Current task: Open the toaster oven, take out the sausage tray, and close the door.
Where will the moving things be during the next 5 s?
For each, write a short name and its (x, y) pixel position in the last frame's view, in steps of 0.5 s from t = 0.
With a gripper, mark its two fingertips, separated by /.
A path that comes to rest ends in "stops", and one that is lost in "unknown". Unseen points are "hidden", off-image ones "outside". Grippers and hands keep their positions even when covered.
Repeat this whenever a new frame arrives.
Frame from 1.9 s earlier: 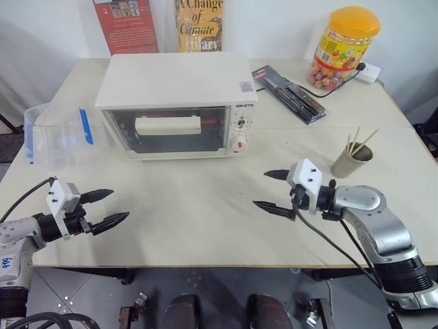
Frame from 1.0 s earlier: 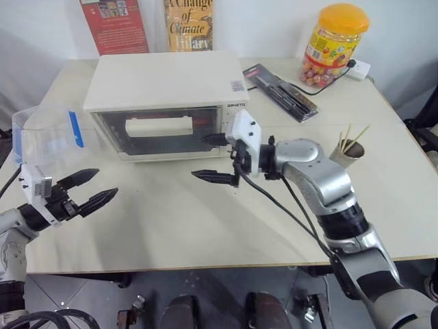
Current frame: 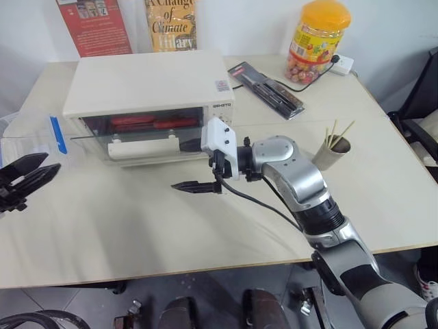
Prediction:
glass oven door with white handle: (146, 146) (146, 160) (152, 164) (164, 174) (168, 185) (166, 186) (162, 188) stops
metal baking tray: (155, 117) (154, 117) (158, 115) (165, 114) (165, 114) (163, 114) (157, 116) (155, 116) (154, 116) (153, 120) (156, 129)
red sausage: (133, 120) (132, 120) (137, 119) (145, 117) (145, 117) (142, 117) (136, 119) (133, 120) (132, 119) (132, 124) (132, 135)
red sausage: (175, 123) (174, 123) (179, 123) (186, 122) (186, 122) (183, 122) (178, 123) (175, 123) (175, 123) (174, 127) (176, 138)
left gripper: (49, 154)/(61, 164) (56, 138)/(59, 142) (104, 150)/(106, 153) (118, 166)/(120, 169) (135, 188)/(136, 191) (129, 173)/(132, 178) (101, 153)/(121, 165) (94, 142)/(117, 154) (96, 137)/(120, 148) (98, 127)/(118, 139) (100, 125)/(120, 138)
right gripper: (172, 147)/(171, 186) (172, 164)/(169, 204) (188, 173)/(179, 209) (242, 198)/(237, 231) (217, 150)/(205, 184) (171, 148)/(168, 164) (165, 139)/(164, 149) (168, 133)/(167, 141) (170, 130)/(169, 136) (169, 134)/(168, 139) (170, 146)/(171, 149)

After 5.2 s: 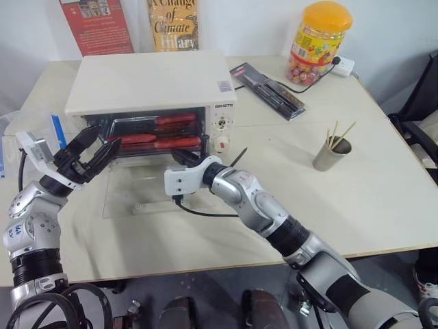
glass oven door with white handle: (162, 188) (162, 188) (162, 188) (162, 188) (165, 187) (166, 186) (167, 185) stops
metal baking tray: (157, 134) (155, 137) (156, 136) (158, 141) (162, 152) (169, 168) (180, 173) (176, 176) (179, 180) (179, 184) (178, 189)
red sausage: (132, 139) (133, 143) (132, 143) (133, 147) (137, 159) (145, 177) (154, 184) (152, 188) (156, 192) (156, 198) (158, 203)
red sausage: (177, 143) (178, 147) (178, 139) (180, 143) (185, 154) (195, 165) (207, 169) (207, 170) (208, 173) (208, 176) (209, 180)
red sausage: (175, 119) (175, 121) (176, 121) (178, 126) (182, 135) (188, 144) (197, 146) (194, 146) (195, 150) (194, 154) (194, 157)
left gripper: (101, 125)/(122, 138) (100, 126)/(121, 139) (100, 129)/(121, 142) (101, 138)/(120, 150) (100, 139)/(118, 151) (100, 152)/(114, 160) (110, 172)/(111, 177) (117, 182)/(118, 190) (121, 184)/(116, 198) (135, 182)/(131, 195) (145, 186)/(143, 189)
right gripper: (171, 151)/(172, 154) (176, 151)/(176, 162) (177, 143)/(178, 155) (178, 151)/(180, 159) (184, 162)/(186, 169) (193, 173)/(195, 178) (205, 178)/(207, 182) (205, 179)/(207, 183) (207, 181)/(208, 185) (206, 185)/(208, 188) (207, 188)/(208, 192)

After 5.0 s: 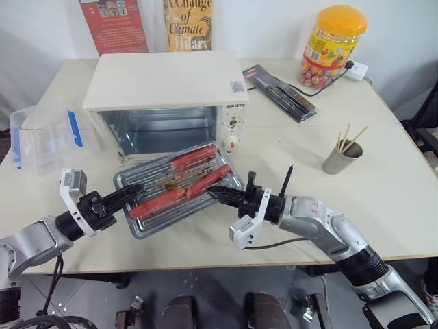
glass oven door with white handle: (170, 184) (170, 184) (169, 185) (170, 184) (172, 184) (171, 184) (169, 184) (164, 175) (161, 139) (158, 132) (158, 132)
metal baking tray: (178, 189) (180, 191) (182, 196) (168, 199) (126, 204) (83, 216) (56, 229) (50, 231) (71, 230) (141, 216) (178, 208)
red sausage: (158, 203) (161, 205) (164, 210) (155, 215) (122, 224) (90, 240) (76, 256) (71, 256) (92, 255) (144, 241) (170, 232)
red sausage: (209, 180) (210, 184) (213, 194) (202, 191) (167, 189) (128, 195) (97, 203) (86, 202) (111, 203) (179, 206) (211, 210)
red sausage: (194, 157) (196, 160) (196, 167) (180, 169) (145, 178) (112, 197) (84, 208) (73, 208) (97, 208) (171, 203) (207, 204)
left gripper: (145, 186)/(143, 189) (147, 187)/(146, 191) (151, 194)/(149, 198) (140, 202)/(140, 206) (99, 216)/(101, 219) (56, 239)/(59, 241) (31, 260)/(36, 262) (25, 265)/(30, 267) (46, 259)/(51, 261) (112, 225)/(114, 228) (148, 203)/(147, 207)
right gripper: (207, 188)/(208, 192) (208, 179)/(216, 203) (214, 172)/(218, 209) (234, 175)/(234, 213) (242, 181)/(242, 215) (237, 189)/(237, 213) (224, 198)/(224, 200) (212, 181)/(213, 184) (209, 139)/(212, 144) (232, 150)/(232, 159) (251, 166)/(249, 182)

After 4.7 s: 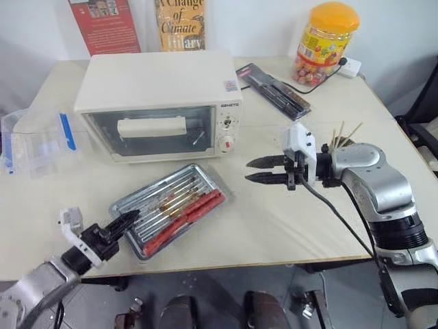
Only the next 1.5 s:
metal baking tray: (170, 210) (183, 207) (196, 203) (201, 202)
red sausage: (165, 235) (173, 230) (182, 225) (183, 222)
red sausage: (206, 208) (215, 212) (223, 215) (226, 217)
red sausage: (201, 202) (211, 205) (221, 207) (224, 209)
left gripper: (139, 210)/(140, 214) (154, 199)/(152, 203) (168, 187)/(165, 191) (166, 180)/(162, 188)
right gripper: (246, 165)/(244, 177) (255, 167)/(252, 186) (264, 168)/(260, 195) (271, 171)/(266, 202)

